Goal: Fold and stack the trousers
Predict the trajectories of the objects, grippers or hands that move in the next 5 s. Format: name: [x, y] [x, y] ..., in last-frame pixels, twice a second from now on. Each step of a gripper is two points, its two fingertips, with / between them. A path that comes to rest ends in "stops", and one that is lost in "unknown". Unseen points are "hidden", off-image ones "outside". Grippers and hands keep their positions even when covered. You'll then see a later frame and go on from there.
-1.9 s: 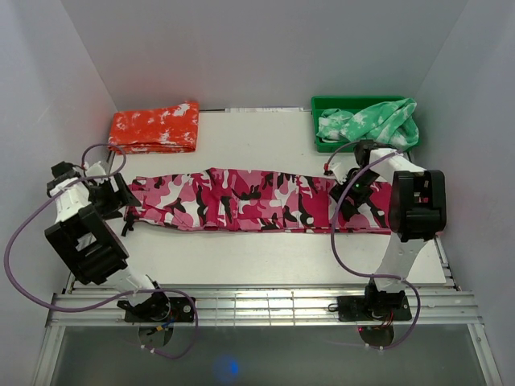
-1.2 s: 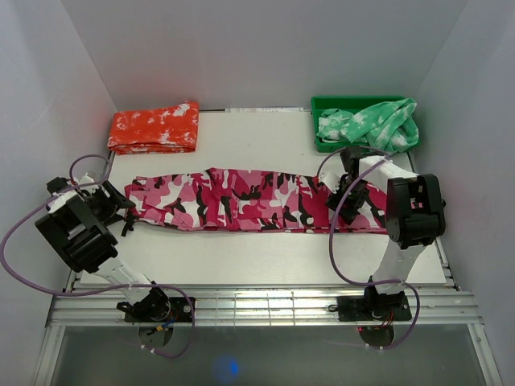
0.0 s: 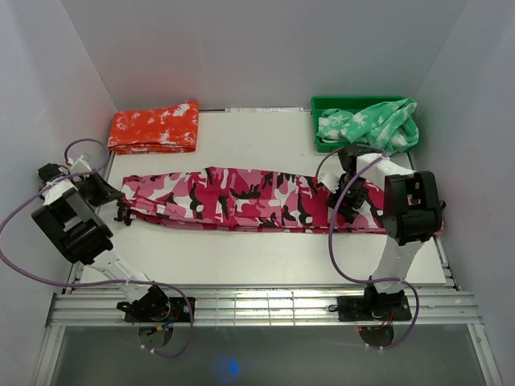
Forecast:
pink camouflage trousers: [276, 203] [276, 203] [276, 203] [274, 208] [271, 212] stops
robot's left gripper: [122, 194]/[122, 194] [112, 200]/[129, 193] [164, 164]/[175, 167] [157, 196]/[157, 196] [145, 148]/[164, 156] [173, 133]/[187, 142] [193, 175]/[200, 180] [194, 177]/[200, 182] [197, 186]/[197, 186] [196, 186]/[196, 186] [184, 179]/[189, 182]
robot's right gripper: [351, 222]/[358, 208] [345, 213]/[353, 200] [324, 205]/[330, 192] [327, 217]/[332, 203] [308, 170]/[317, 150] [283, 140]/[293, 122] [271, 158]/[281, 145] [263, 160]/[272, 146] [248, 173]/[256, 159] [224, 187]/[229, 173] [213, 185]/[213, 184]

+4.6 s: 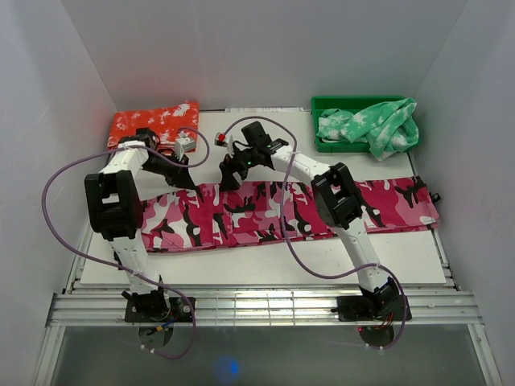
pink camouflage trousers: [271, 212] [271, 212] [271, 212] [271, 212] [272, 213] [274, 216] [274, 216] [274, 216] [273, 217] [268, 216] [261, 208]
robot's left gripper: [196, 187]/[196, 187] [181, 177]/[186, 179] [175, 173]/[181, 175] [174, 173]/[180, 175] [174, 171]/[179, 173] [186, 181]/[190, 184] [212, 193]/[218, 198] [206, 200]/[215, 207] [208, 204]/[208, 204] [197, 183]/[197, 183] [177, 144]/[194, 150]
robot's right gripper: [220, 189]/[225, 175] [213, 185]/[213, 185] [213, 191]/[218, 178] [222, 192]/[224, 185] [224, 192]/[224, 192] [229, 217]/[229, 217] [229, 217]/[229, 217] [229, 218]/[229, 217] [229, 223]/[228, 199] [230, 222]/[230, 199] [218, 205]/[223, 184]

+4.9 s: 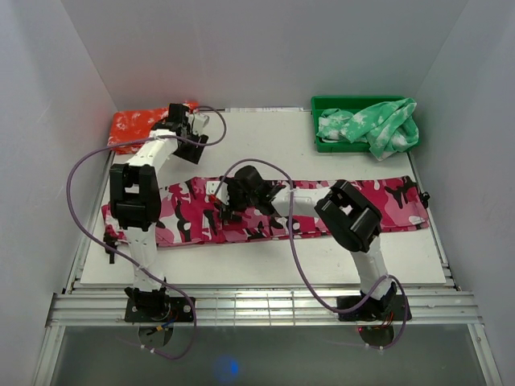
pink camouflage trousers: [262, 211] [256, 202] [259, 200] [258, 196] [257, 195] [259, 196] [265, 197] [258, 199] [242, 199] [237, 200] [234, 200]
robot's left gripper: [181, 156]/[197, 162] [166, 191]/[182, 192] [167, 201]/[182, 203] [166, 193]/[181, 196] [166, 193]/[181, 196] [167, 189]/[181, 192] [169, 193]/[183, 196] [170, 192]/[189, 193] [160, 200]/[178, 198] [162, 206]/[181, 203] [163, 206]/[182, 204]
robot's right gripper: [223, 215]/[226, 192] [225, 198]/[234, 181] [313, 170]/[331, 162] [392, 192]/[414, 197] [399, 207]/[423, 212] [394, 208]/[408, 211] [408, 212]/[409, 212] [399, 176]/[400, 176] [302, 170]/[302, 170] [270, 189]/[270, 189] [255, 195]/[255, 195]

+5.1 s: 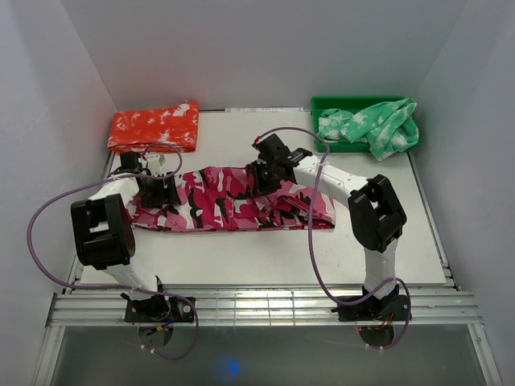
pink camouflage trousers: [233, 200] [233, 200] [233, 201] [233, 201] [233, 202] [233, 202] [231, 202] [226, 201] [234, 199] [249, 197] [265, 194]
robot's left gripper: [163, 206]/[182, 204] [165, 206]/[183, 204] [194, 186]/[209, 187] [252, 193]/[259, 195] [243, 202]/[252, 201] [220, 181]/[231, 184] [245, 205]/[250, 209] [235, 217]/[243, 219] [219, 193]/[231, 195] [187, 184]/[202, 185] [142, 214]/[158, 207]
robot's right gripper: [255, 195]/[255, 195] [237, 198]/[252, 196] [291, 168]/[301, 162] [320, 225]/[322, 223] [320, 226]/[321, 225] [315, 212]/[322, 208] [335, 197]/[348, 197] [323, 203]/[331, 205] [317, 207]/[322, 210] [316, 205]/[316, 205] [371, 184]/[371, 184]

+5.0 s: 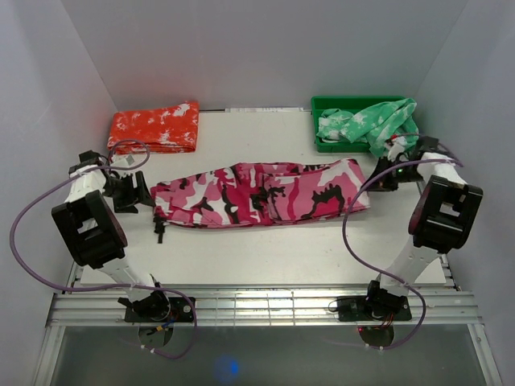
pink camouflage trousers: [265, 194] [289, 194] [284, 194] [279, 196] [272, 200] [266, 200] [262, 197] [259, 196] [256, 196] stops
robot's left gripper: [139, 210]/[156, 204] [167, 210]/[180, 202] [197, 202]/[205, 197] [209, 211]/[209, 211] [212, 214]/[212, 214] [214, 215]/[214, 215] [214, 215]/[214, 215] [213, 215]/[213, 215] [213, 216]/[213, 216] [213, 216]/[213, 216] [207, 217]/[213, 213]
robot's right gripper: [360, 189]/[360, 189] [369, 172]/[369, 172] [334, 168]/[334, 168] [289, 172]/[289, 172] [250, 195]/[250, 195] [233, 203]/[233, 203] [221, 203]/[221, 203] [210, 204]/[210, 204] [207, 207]/[207, 207] [204, 208]/[204, 208] [200, 209]/[205, 209]

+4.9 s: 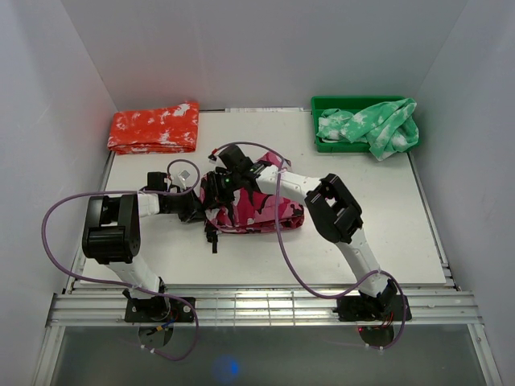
pink camouflage trousers: [253, 197] [253, 198] [253, 198] [253, 198] [252, 198] [251, 199] [246, 194] [247, 194] [246, 194] [245, 195] [241, 193]
robot's left gripper: [211, 217]/[213, 215] [194, 214]/[203, 208] [194, 203]/[203, 198] [201, 209]/[204, 207] [202, 217]/[202, 217] [197, 214]/[197, 214] [193, 179]/[200, 178] [213, 222]/[215, 219] [211, 179]/[214, 178] [211, 189]/[214, 186] [190, 172]/[200, 165]
robot's right gripper: [202, 209]/[204, 209] [197, 199]/[209, 199] [235, 164]/[247, 162] [283, 181]/[287, 178] [284, 195]/[287, 193] [281, 214]/[285, 215] [277, 192]/[282, 190] [276, 209]/[282, 211] [266, 154]/[271, 154] [265, 166]/[270, 167] [257, 155]/[267, 147]

